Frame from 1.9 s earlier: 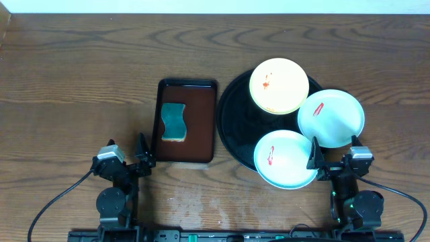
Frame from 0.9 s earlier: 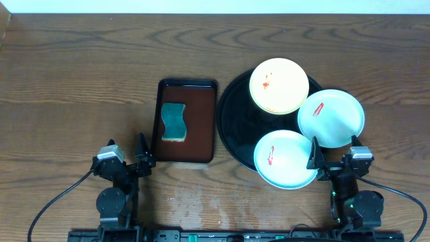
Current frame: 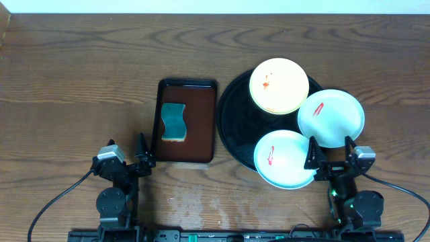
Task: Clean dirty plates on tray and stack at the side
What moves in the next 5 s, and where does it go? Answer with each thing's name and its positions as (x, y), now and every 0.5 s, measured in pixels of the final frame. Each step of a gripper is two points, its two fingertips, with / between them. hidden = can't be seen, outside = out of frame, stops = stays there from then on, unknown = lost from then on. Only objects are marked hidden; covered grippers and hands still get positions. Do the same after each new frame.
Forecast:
robot's left gripper: (114, 142)/(140, 135) (114, 142)/(140, 135) (127, 146)/(152, 141) (131, 121)/(157, 110) (145, 116)/(163, 109) (159, 119)/(169, 117) (164, 118)/(172, 116) (166, 121)/(174, 119) stops
robot's right gripper: (312, 137)/(344, 137) (317, 131)/(353, 129) (309, 105)/(340, 106) (301, 86)/(333, 88) (295, 91)/(322, 93) stops

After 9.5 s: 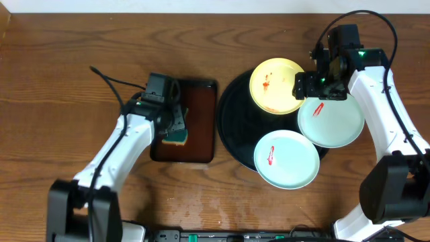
green and yellow sponge: (175, 126) (175, 126) (176, 126) (176, 124) (175, 122) (176, 117) (175, 109) (172, 101) (171, 100) (174, 103) (173, 106)
robot's left gripper: (164, 125)/(179, 121) (168, 129)/(179, 126) (167, 129)/(181, 125) (174, 127)/(179, 126) (174, 126)/(176, 126) (170, 118)/(172, 118) (179, 111)/(180, 110) (169, 102)/(169, 100) (169, 101)/(169, 100) (169, 104)/(170, 102) (171, 106)/(172, 105)

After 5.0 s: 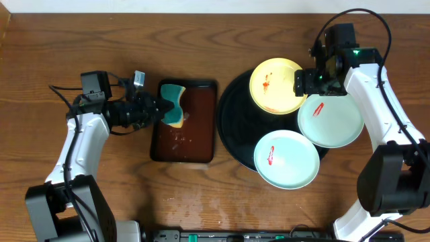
green and yellow sponge: (173, 106) (178, 111) (180, 116) (180, 121) (178, 122) (176, 124) stops
robot's left gripper: (171, 106)/(172, 105) (177, 111)/(178, 111) (183, 120)/(185, 119) (177, 120)/(182, 119) (176, 119)/(181, 118) (172, 125)/(173, 125) (171, 126)/(182, 123) (159, 126)/(184, 121) (162, 125)/(188, 123) (166, 128)/(184, 127) (167, 128)/(183, 127)

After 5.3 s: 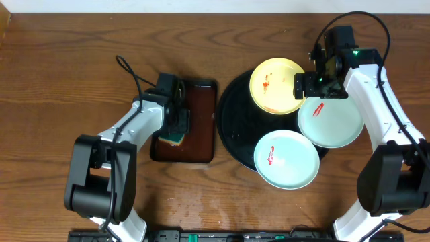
robot's left gripper: (165, 128)/(185, 127) (173, 115)/(174, 115) (172, 121)/(173, 121) (171, 125)/(172, 125) (172, 125)/(173, 125) (173, 123)/(176, 123) (173, 123)/(176, 123) (168, 125)/(185, 123) (164, 126)/(183, 124) (160, 125)/(182, 123) (156, 125)/(178, 123)

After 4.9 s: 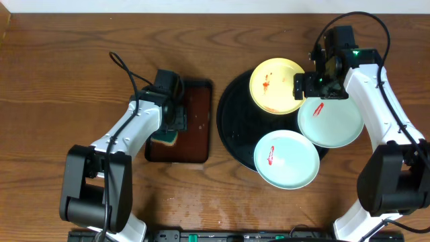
green and yellow sponge: (167, 126) (167, 126) (167, 126) (166, 124) (166, 120) (169, 115) (173, 109) stops
robot's left gripper: (157, 125)/(179, 123) (156, 128)/(178, 126) (158, 127)/(176, 126) (166, 127)/(168, 127) (166, 121)/(168, 121) (178, 121)/(180, 120) (174, 110)/(176, 109) (173, 109)/(174, 108) stops
robot's right gripper: (294, 93)/(324, 94) (294, 93)/(324, 94) (294, 93)/(324, 94) (294, 93)/(324, 94) (294, 92)/(324, 93) (293, 93)/(325, 92) (293, 90)/(324, 89) (297, 83)/(319, 81) (304, 91)/(315, 90) (303, 83)/(315, 83) (306, 85)/(309, 84)

